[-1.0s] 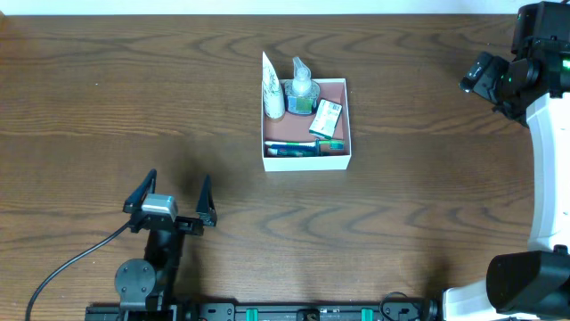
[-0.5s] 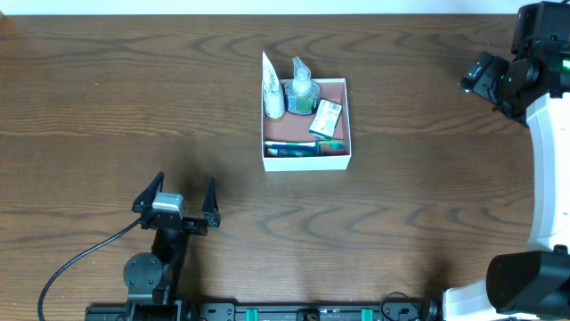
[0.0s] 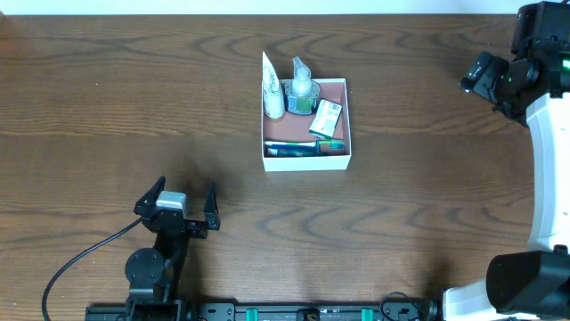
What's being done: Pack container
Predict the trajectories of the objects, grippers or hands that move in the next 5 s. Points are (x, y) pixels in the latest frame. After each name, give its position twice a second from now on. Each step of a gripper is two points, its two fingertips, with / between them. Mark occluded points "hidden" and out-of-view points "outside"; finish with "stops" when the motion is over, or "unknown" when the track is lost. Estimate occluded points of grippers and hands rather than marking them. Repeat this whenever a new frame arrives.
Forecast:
robot's right gripper: (475, 81)/(520, 108) (475, 81)/(520, 108) (475, 81)/(520, 108) (471, 81)/(517, 107) (449, 80)/(497, 100) (436, 142)/(479, 149) (430, 165)/(475, 168) (414, 176)/(461, 173) (418, 178)/(466, 178) stops

